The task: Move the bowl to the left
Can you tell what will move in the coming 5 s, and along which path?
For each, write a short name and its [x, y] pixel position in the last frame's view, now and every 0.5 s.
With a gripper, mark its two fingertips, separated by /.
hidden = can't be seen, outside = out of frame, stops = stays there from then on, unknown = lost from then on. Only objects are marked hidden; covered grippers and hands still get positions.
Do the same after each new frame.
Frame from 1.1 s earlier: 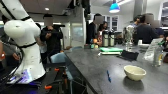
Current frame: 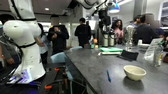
cream bowl: [135, 73] [135, 73] [135, 73] [135, 73] [135, 73] [134, 74] [128, 66] [121, 59] [110, 59] [101, 60] [99, 62]
gripper: [107, 31]/[102, 32] [119, 46]/[112, 45] [125, 57]/[117, 55] [130, 65]/[122, 62] [129, 69]/[124, 66] [127, 68]/[126, 67] [126, 66]/[125, 66] [115, 55]/[115, 54] [103, 55]/[103, 54] [99, 55]/[98, 55] [96, 58]/[96, 58]

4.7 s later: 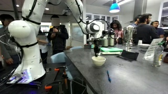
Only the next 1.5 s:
gripper: [97, 56]/[96, 56] [96, 59]/[96, 59] [96, 59]/[95, 59] [96, 55]/[93, 53]

